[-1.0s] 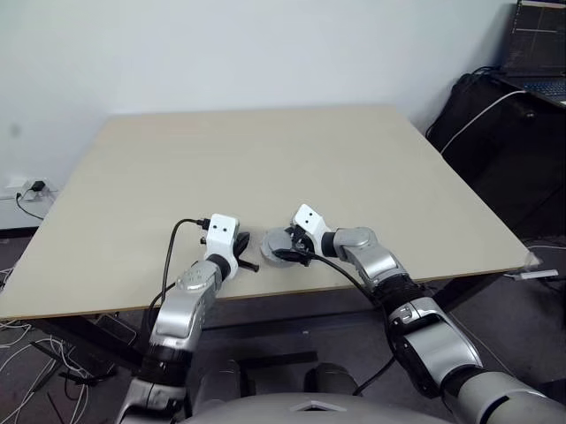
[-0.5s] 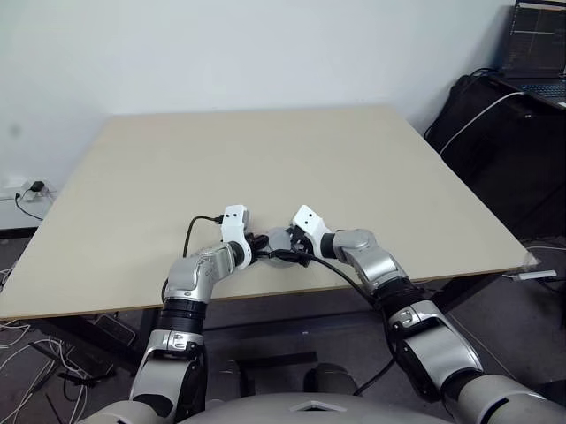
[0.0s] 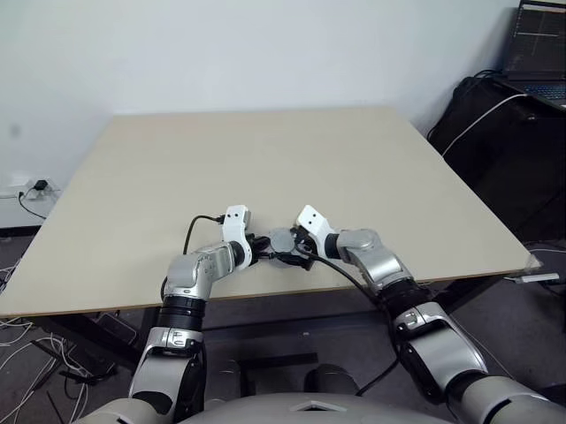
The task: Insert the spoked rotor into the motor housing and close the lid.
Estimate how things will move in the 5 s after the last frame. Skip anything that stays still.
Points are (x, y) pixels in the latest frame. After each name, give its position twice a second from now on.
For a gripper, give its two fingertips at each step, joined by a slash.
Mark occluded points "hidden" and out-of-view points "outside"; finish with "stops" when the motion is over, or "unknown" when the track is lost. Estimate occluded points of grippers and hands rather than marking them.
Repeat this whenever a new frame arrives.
gray round motor housing with lid: (284, 248) (285, 248) (286, 248) (286, 248) (285, 248) (281, 248) (282, 250) (282, 249) (281, 246) (282, 231) (277, 223)
left gripper: (270, 238)/(268, 249) (271, 241)/(269, 251) (272, 242)/(270, 252) (273, 242)/(270, 252) (272, 242)/(270, 252) (266, 242)/(266, 252) (267, 241)/(266, 252) (265, 240)/(264, 252) (238, 234)/(236, 246) (230, 234)/(229, 245) (236, 233)/(233, 247)
right gripper: (273, 255)/(291, 230) (284, 246)/(305, 236) (287, 236)/(308, 240) (284, 238)/(300, 245) (284, 239)/(294, 249) (284, 235)/(291, 253) (276, 251)/(284, 260) (275, 256)/(282, 263) (276, 254)/(284, 262) (279, 239)/(285, 250) (275, 232)/(281, 245)

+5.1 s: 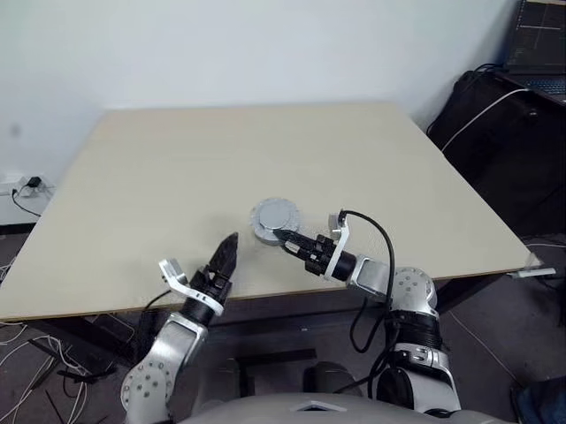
gray round motor housing with lid: (275, 222) (262, 241) (253, 253) (248, 251) (229, 243) (210, 225) (216, 213) (216, 216) (215, 222) stops
left gripper: (237, 232)/(234, 247) (246, 231)/(244, 247) (253, 233)/(249, 247) (248, 234)/(245, 247) (229, 228)/(228, 240) (208, 211)/(209, 224) (214, 199)/(215, 212) (219, 198)/(216, 216) (214, 211)/(216, 228) (196, 227)/(214, 235) (178, 242)/(213, 242)
right gripper: (273, 231)/(280, 245) (263, 253)/(271, 263) (257, 265)/(266, 273) (260, 260)/(271, 268) (276, 248)/(289, 252) (288, 242)/(316, 224) (288, 248)/(316, 229) (288, 251)/(316, 232) (293, 252)/(321, 235) (306, 247)/(337, 236) (320, 243)/(353, 238)

